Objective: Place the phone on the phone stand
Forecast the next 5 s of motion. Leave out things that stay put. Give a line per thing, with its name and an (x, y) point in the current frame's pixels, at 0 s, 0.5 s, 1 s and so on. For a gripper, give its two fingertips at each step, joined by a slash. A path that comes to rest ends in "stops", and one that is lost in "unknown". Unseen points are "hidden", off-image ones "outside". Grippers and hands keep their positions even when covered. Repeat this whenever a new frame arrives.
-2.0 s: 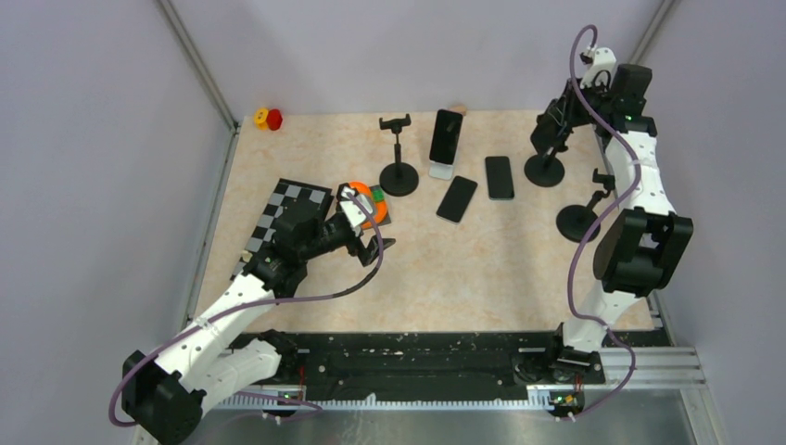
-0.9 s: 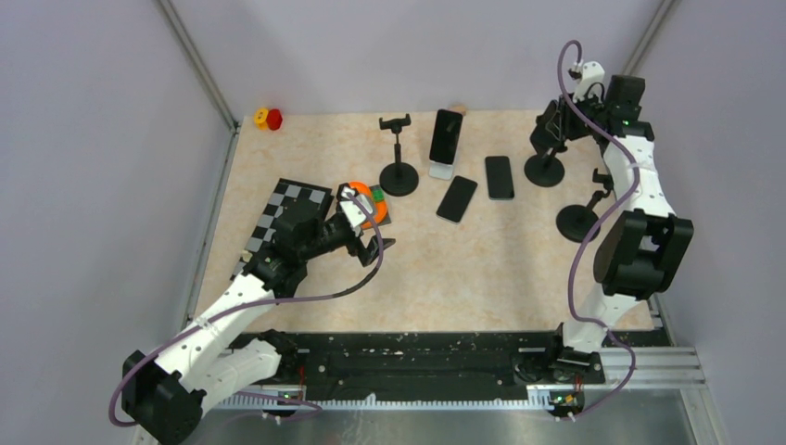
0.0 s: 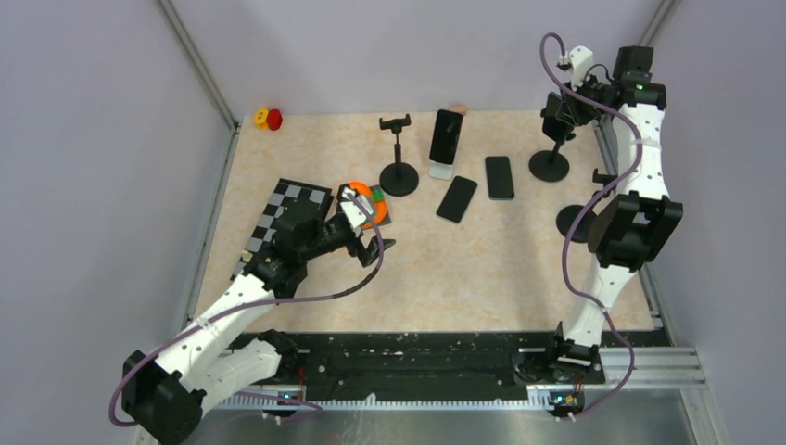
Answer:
black clamp phone stand with round base: (398, 161) (398, 161) (398, 161) (398, 161) (398, 161) (398, 161) (398, 161) (398, 161) (399, 159) (403, 170) (403, 208)
left gripper: (395, 242)/(375, 219) (395, 242)/(375, 219) (393, 238)/(374, 216) (385, 228)/(365, 207) (376, 217)/(355, 197) (370, 211)/(348, 192) (368, 212)/(348, 192) (367, 213)/(348, 192) (368, 214)/(348, 193) (367, 210)/(346, 189) (367, 195)/(347, 180)
right gripper: (543, 116)/(564, 132) (547, 119)/(566, 136) (552, 116)/(569, 141) (538, 138)/(556, 163) (521, 165)/(539, 188) (485, 173)/(502, 192) (425, 154)/(440, 167) (389, 141)/(403, 150) (392, 140)/(404, 148) (401, 148)/(407, 157) (406, 183)/(410, 193)

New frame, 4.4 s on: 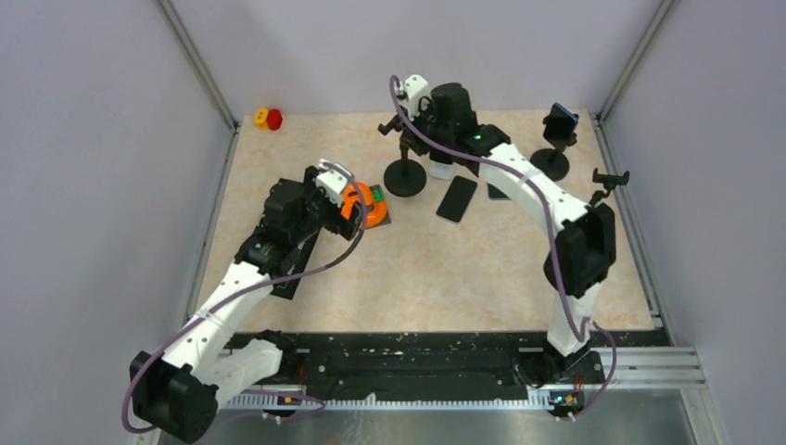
black clamp phone stand with round base: (403, 162) (403, 201) (402, 235) (407, 243) (413, 251) stops
left gripper: (367, 215)/(346, 193) (366, 187)/(344, 175) (372, 229)/(358, 206) (380, 230)/(368, 208) (389, 230)/(378, 209) (396, 226)/(389, 212) (400, 222)/(395, 213) stops
right gripper: (399, 141)/(407, 150) (406, 177)/(410, 186) (403, 210)/(407, 218) (406, 218)/(411, 228) (408, 227)/(416, 236) (410, 232)/(419, 242) (410, 232)/(420, 243) (412, 231)/(426, 246) (426, 233)/(454, 243) (436, 222)/(468, 233) (444, 205)/(472, 221)

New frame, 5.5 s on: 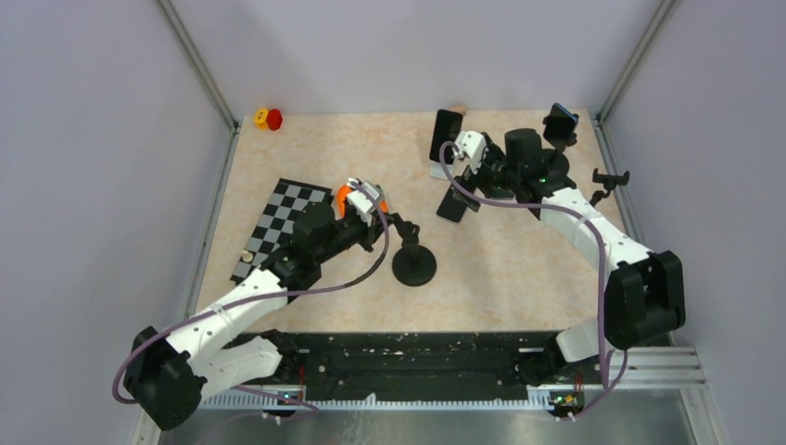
left gripper: (395, 221)/(392, 215) (401, 228)/(394, 217) (403, 235)/(389, 218) (400, 232)/(381, 213) (394, 226)/(374, 207) (389, 221)/(368, 200) (386, 215)/(365, 195) (383, 209)/(362, 190) (380, 202)/(359, 184) (380, 194)/(359, 178) (402, 180)/(381, 166)
right gripper: (452, 189)/(476, 210) (463, 175)/(483, 200) (465, 171)/(483, 200) (469, 164)/(481, 196) (473, 157)/(482, 191) (478, 152)/(484, 187) (480, 152)/(485, 185) (482, 152)/(487, 184) (483, 154)/(489, 184) (483, 159)/(492, 187) (486, 157)/(499, 179)

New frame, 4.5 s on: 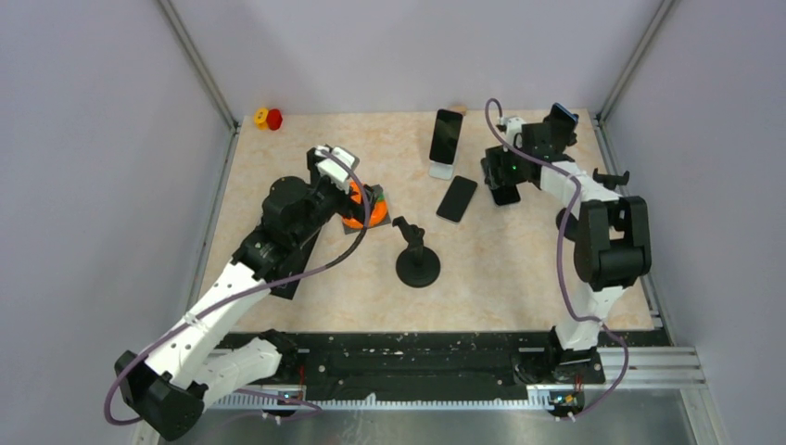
black phone with teal edge: (502, 179) (499, 162) (490, 167) (482, 173) (481, 175) (478, 171) (462, 158) (455, 167) (460, 182) stops
left gripper: (379, 193)/(359, 177) (405, 179)/(384, 165) (445, 160)/(427, 144) (470, 152)/(457, 134) (478, 157)/(469, 143) (476, 157)/(469, 147) (461, 146)/(454, 136) (454, 158)/(447, 148) (459, 173)/(453, 163) (458, 185)/(450, 172) (456, 183)/(447, 167)
right gripper: (483, 160)/(493, 187) (486, 157)/(500, 178) (479, 169)/(498, 187) (473, 177)/(495, 193) (471, 179)/(495, 195) (472, 177)/(490, 195) (482, 166)/(469, 191) (473, 172)/(459, 202) (470, 175)/(452, 205) (465, 185)/(450, 205) (461, 191)/(450, 201)

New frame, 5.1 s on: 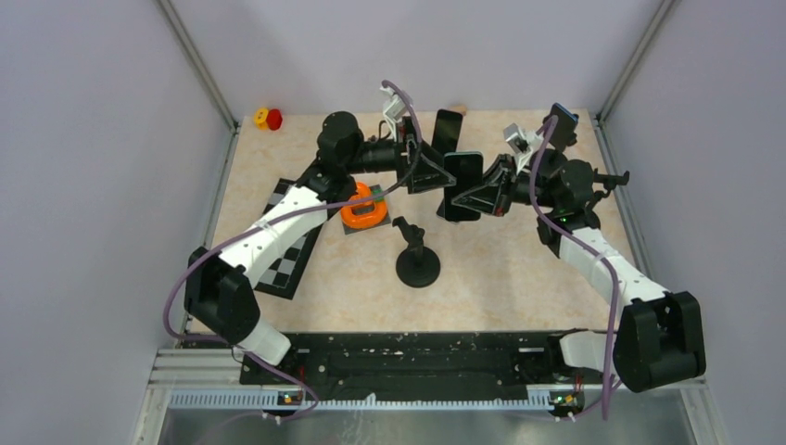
black phone with teal edge: (463, 187) (461, 186) (452, 181) (414, 161) (378, 171) (375, 183) stops
black clamp phone stand with round base: (416, 254) (416, 254) (416, 254) (416, 254) (416, 255) (416, 255) (415, 256) (415, 255) (419, 252) (427, 249) (434, 246)
left gripper: (456, 182)/(447, 165) (461, 181)/(454, 170) (458, 176)/(451, 169) (419, 157)/(413, 152) (385, 169)/(378, 166) (382, 182)/(374, 178) stops
right gripper: (461, 192)/(451, 200) (459, 192)/(449, 200) (465, 180)/(447, 203) (449, 188)/(438, 214) (412, 211)/(407, 237) (409, 217)/(402, 241) (407, 220)/(401, 243) (407, 229)/(412, 248) (413, 231)/(422, 248) (421, 229)/(431, 244) (430, 228)/(440, 240)

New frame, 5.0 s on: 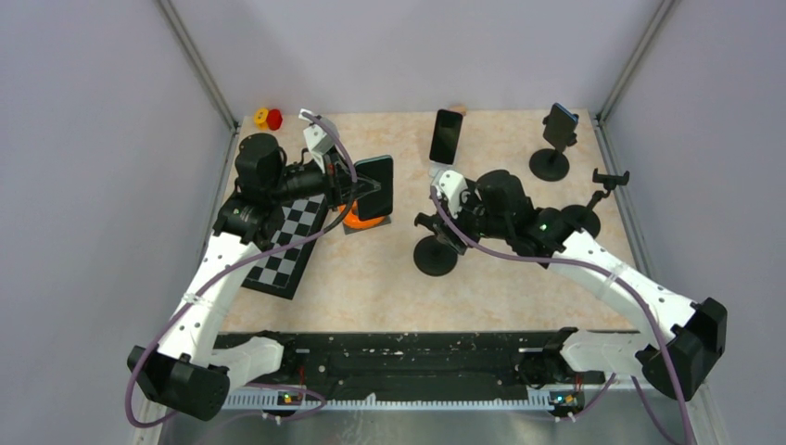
black clamp phone stand with round base: (435, 246) (441, 244) (447, 241) (448, 241) (442, 239) (440, 237) (442, 235) stops
right gripper: (431, 227)/(441, 240) (441, 225)/(450, 237) (449, 222)/(457, 233) (451, 220)/(460, 232) (441, 216)/(449, 228) (441, 214)/(452, 227) (451, 214)/(467, 227) (461, 214)/(482, 228) (467, 211)/(490, 226) (469, 207)/(492, 222) (470, 203)/(494, 219)

